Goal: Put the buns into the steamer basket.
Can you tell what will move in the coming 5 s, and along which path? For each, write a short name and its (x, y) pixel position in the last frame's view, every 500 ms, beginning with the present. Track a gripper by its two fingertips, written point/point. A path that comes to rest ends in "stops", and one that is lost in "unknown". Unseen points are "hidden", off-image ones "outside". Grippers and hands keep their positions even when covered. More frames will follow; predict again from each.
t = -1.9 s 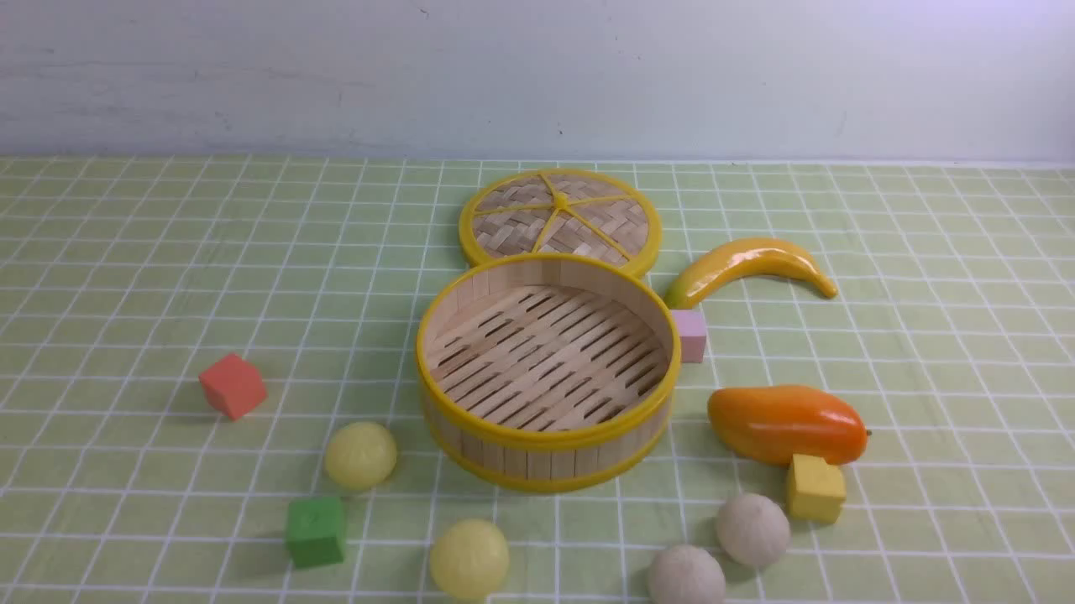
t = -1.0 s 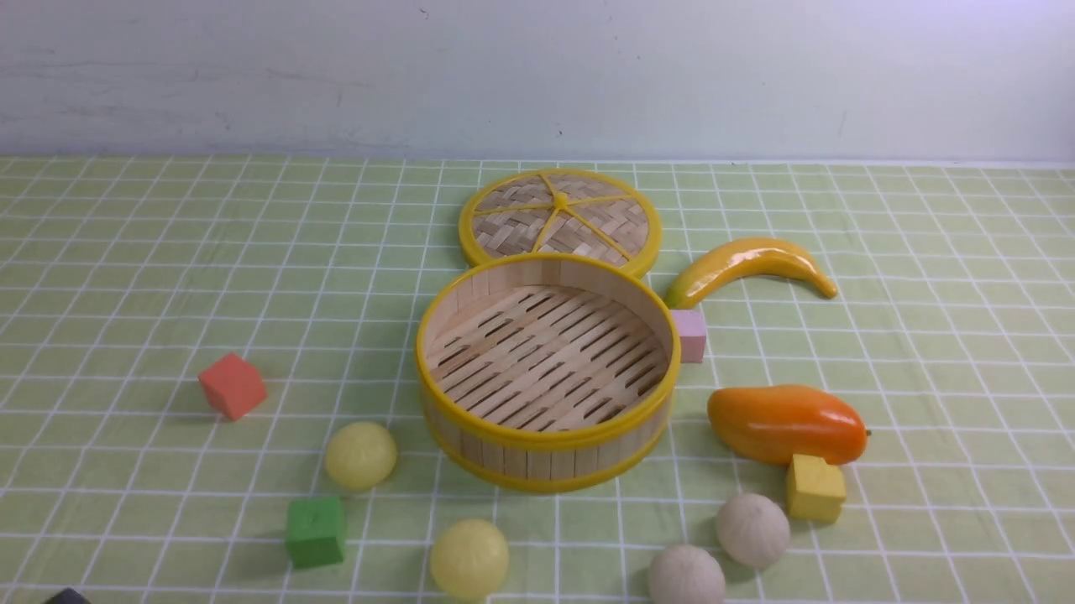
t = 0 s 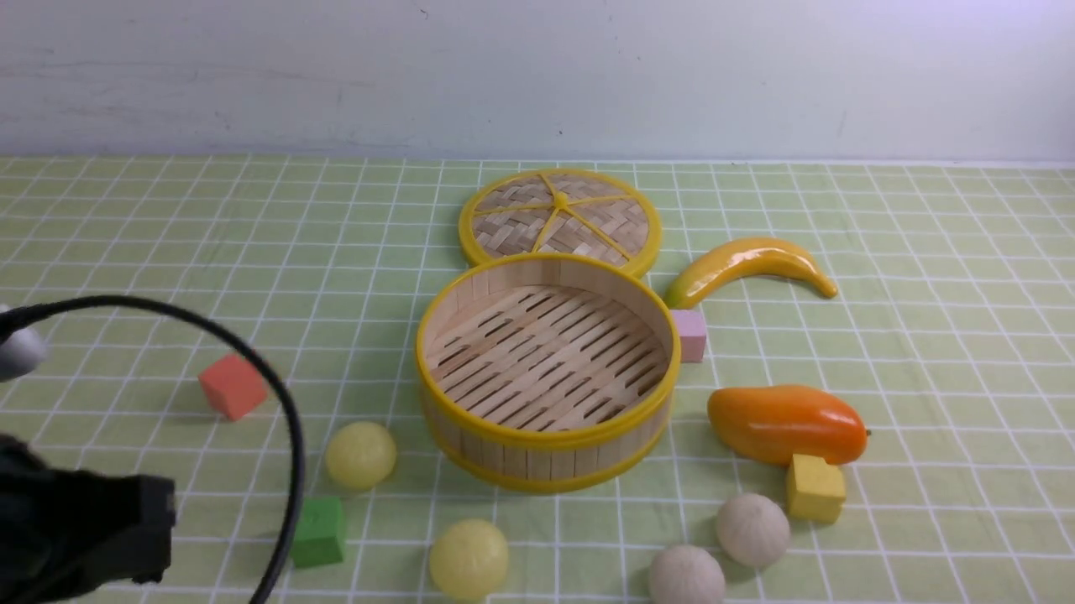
yellow bun: (361, 456) (361, 456) (361, 456) (361, 456) (389, 384) (444, 343) (473, 345) (474, 351) hidden hidden hidden
robot's left gripper: (153, 551)/(153, 551) (329, 446)/(329, 446) (341, 428)/(378, 434) (363, 441)/(372, 442) (349, 382)/(349, 382) (465, 300)/(465, 300) (457, 329)/(497, 333) (455, 472)/(455, 472) (466, 527)/(504, 542) (467, 524)/(499, 539) (474, 536)/(474, 536)

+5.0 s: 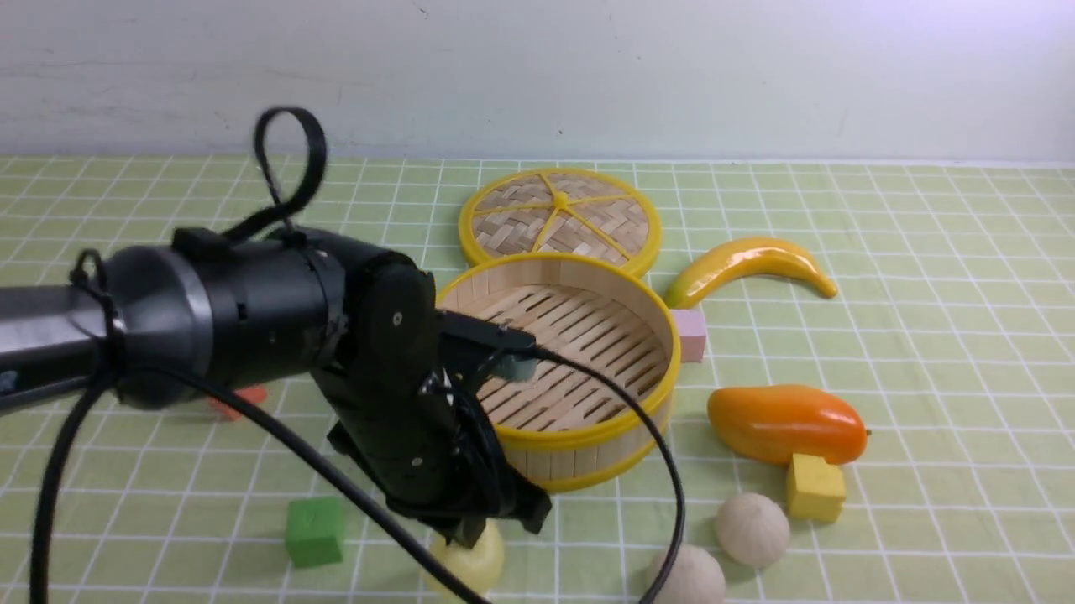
yellow bun: (465, 555) (558, 383) (549, 393) stops
white bun: (685, 581) (685, 581) (685, 581) (685, 581) (685, 581) (685, 581) (685, 581) (685, 581) (683, 569) (679, 541) (664, 499)
robot's left gripper: (474, 536)/(474, 536) (565, 362)/(565, 362) (516, 348)/(568, 369) (419, 300)/(419, 300) (201, 553)/(201, 553) outside outside stops
robot's right gripper: outside outside outside outside outside outside outside (766, 571)/(774, 566) (659, 566)/(700, 546) (665, 570)/(677, 564) (612, 338)/(616, 337)

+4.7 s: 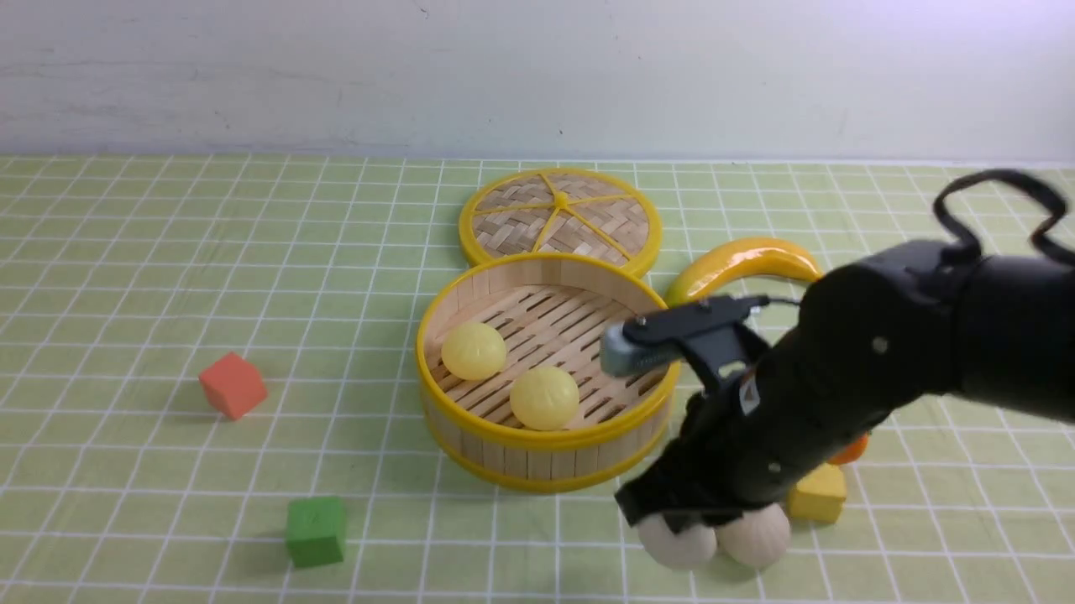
white bun: (677, 530) (655, 479) (633, 427) (611, 376) stops
white bun: (752, 528) (752, 528) (752, 528) (752, 528) (688, 456) (624, 383) (559, 310) (546, 329) stops
robot's right gripper: (665, 517)/(669, 515) (611, 353)/(619, 351) (591, 354)/(656, 337) (758, 518)/(803, 500) (729, 503)/(768, 492) (732, 471)/(736, 470) (559, 285)/(564, 285) (525, 297)/(579, 287) (761, 314)/(776, 310) (890, 334)/(890, 334) outside

